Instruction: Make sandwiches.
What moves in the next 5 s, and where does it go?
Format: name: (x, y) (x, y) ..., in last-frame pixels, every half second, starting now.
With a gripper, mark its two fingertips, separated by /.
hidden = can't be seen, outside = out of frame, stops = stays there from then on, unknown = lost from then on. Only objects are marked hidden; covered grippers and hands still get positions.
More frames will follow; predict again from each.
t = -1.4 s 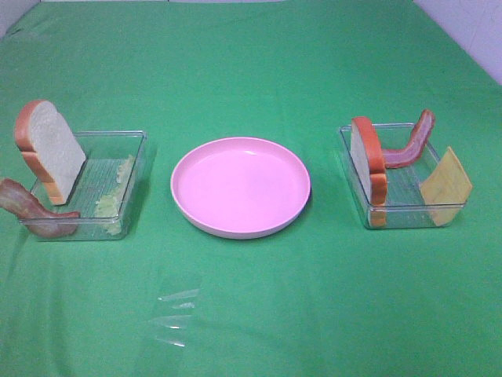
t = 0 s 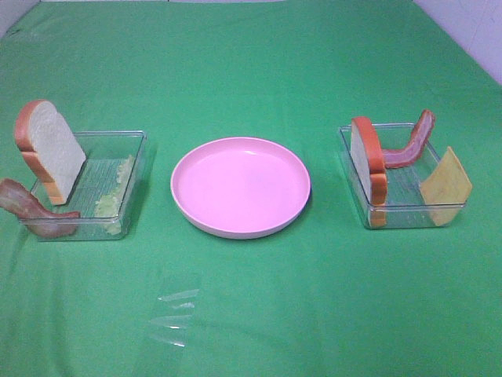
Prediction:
white bread slice: (49, 152) (49, 152) (49, 152) (49, 152) (49, 152) (49, 152) (49, 152) (49, 152) (50, 152) (50, 153) (43, 120)
left gripper: outside outside outside outside outside (0, 116)/(61, 117) (2, 144)/(72, 145) (13, 144)/(68, 144) (26, 141)/(54, 142) (27, 141)/(49, 144) (17, 106)/(38, 109)

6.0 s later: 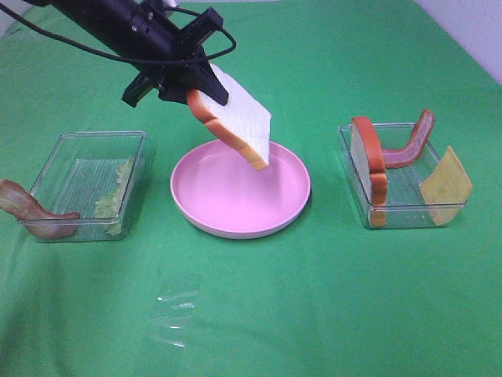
white bread slice: (231, 116) (240, 143) (260, 164) (260, 169) (249, 174) (241, 187) stops
left gripper: (212, 111)/(225, 104) (221, 138)/(235, 132) (241, 159)/(254, 152) (239, 164)/(254, 157) (203, 163)/(260, 136) (149, 120)/(215, 109) (105, 135)/(177, 133) (83, 157)/(155, 161) (96, 181)/(161, 185) (105, 182)/(152, 185) (122, 178)/(145, 181)

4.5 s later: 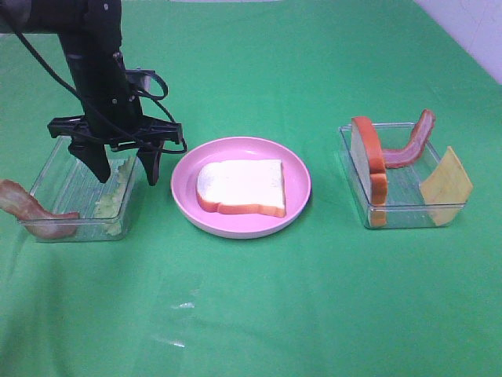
pale green lettuce leaf: (115, 196) (116, 198) (117, 198) (119, 177) (178, 132) (261, 128) (285, 170) (261, 176) (249, 180) stops
left gripper: (104, 182)/(152, 185) (120, 179)/(146, 182) (125, 180)/(137, 182) (124, 161)/(129, 163) (174, 117)/(180, 117) (255, 116)/(261, 114) (280, 159)/(285, 157) (243, 163)/(248, 162) (233, 167)/(238, 167) (179, 141)/(244, 149) (79, 133)/(149, 152)

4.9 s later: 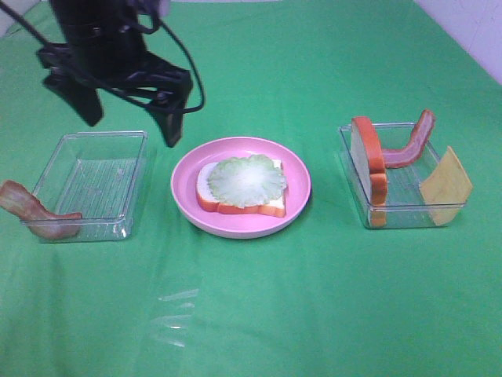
bacon strip: (38, 214) (38, 214) (38, 214) (38, 214) (38, 214) (40, 215) (45, 216) (55, 204) (109, 107) (210, 112) (297, 123)
left gripper: (93, 126)/(171, 147) (0, 176)/(20, 182) (0, 197)/(48, 200) (0, 209)/(61, 211) (2, 211)/(57, 213) (9, 211)/(49, 212) (24, 211)/(35, 212) (34, 197)/(41, 196) (93, 105)/(100, 103) (200, 109)/(206, 106) (290, 118)/(296, 114)

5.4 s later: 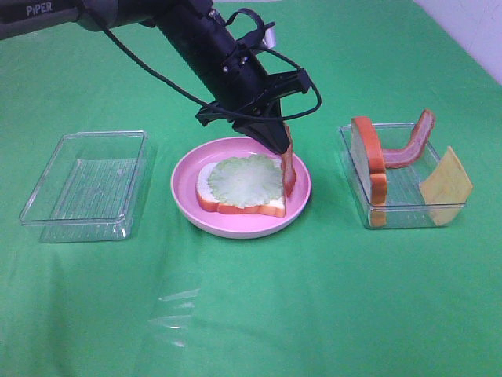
bacon strip: (288, 160) (253, 174) (242, 177) stops
left gripper: (281, 154)/(286, 151) (223, 162)/(241, 163) (197, 154)/(249, 160) (115, 123)/(158, 127) (33, 91)/(66, 93) outside outside outside outside outside outside

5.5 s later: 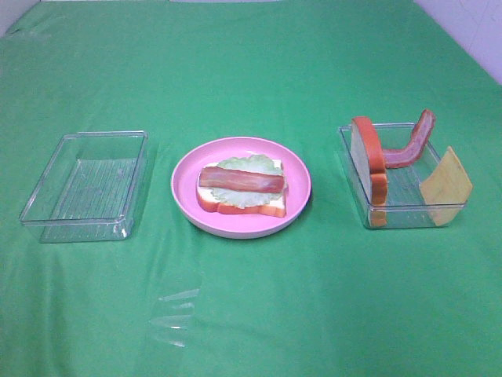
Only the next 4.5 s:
bacon strip: (412, 147) (412, 147) (412, 147) (412, 147) (412, 147) (412, 147) (412, 147) (412, 146) (412, 120) (414, 49)
right gripper: outside (465, 74)/(500, 78) (418, 79)/(482, 83) (405, 101)/(464, 105) (396, 126)/(449, 130) (401, 128)/(439, 131) (408, 129)/(430, 131) (418, 129)/(424, 130) (421, 100)/(426, 102) (425, 24)/(430, 26)

